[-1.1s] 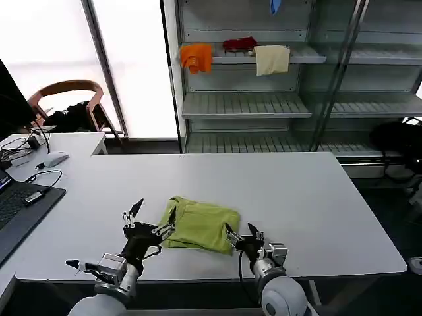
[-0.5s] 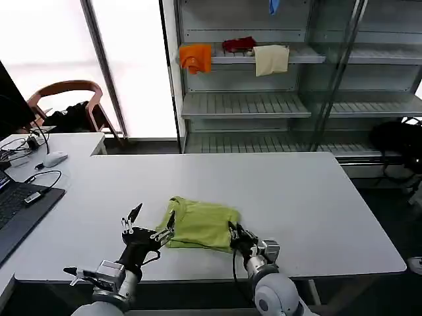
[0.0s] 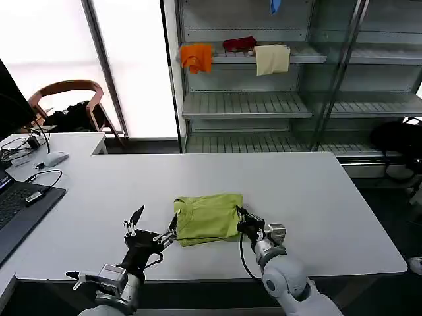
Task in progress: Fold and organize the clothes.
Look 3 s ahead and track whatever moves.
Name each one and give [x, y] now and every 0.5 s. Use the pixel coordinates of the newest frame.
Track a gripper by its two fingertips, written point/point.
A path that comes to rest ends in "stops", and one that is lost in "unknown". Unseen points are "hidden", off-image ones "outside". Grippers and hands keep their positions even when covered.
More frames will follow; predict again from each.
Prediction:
folded green shirt: [208, 219] [222, 211] [225, 213] stops
robot's left gripper: [147, 206]/[176, 212] [151, 210]/[179, 216] [151, 212]/[179, 218] [136, 224]/[166, 228] [128, 244]/[159, 246] [127, 250]/[158, 252] [123, 247]/[154, 249]
robot's right gripper: [237, 203]/[237, 203] [242, 196]/[262, 193] [264, 198]/[286, 194] [301, 210]/[329, 208] [312, 234]/[342, 233] [315, 239]/[346, 238] [318, 240]/[350, 238]

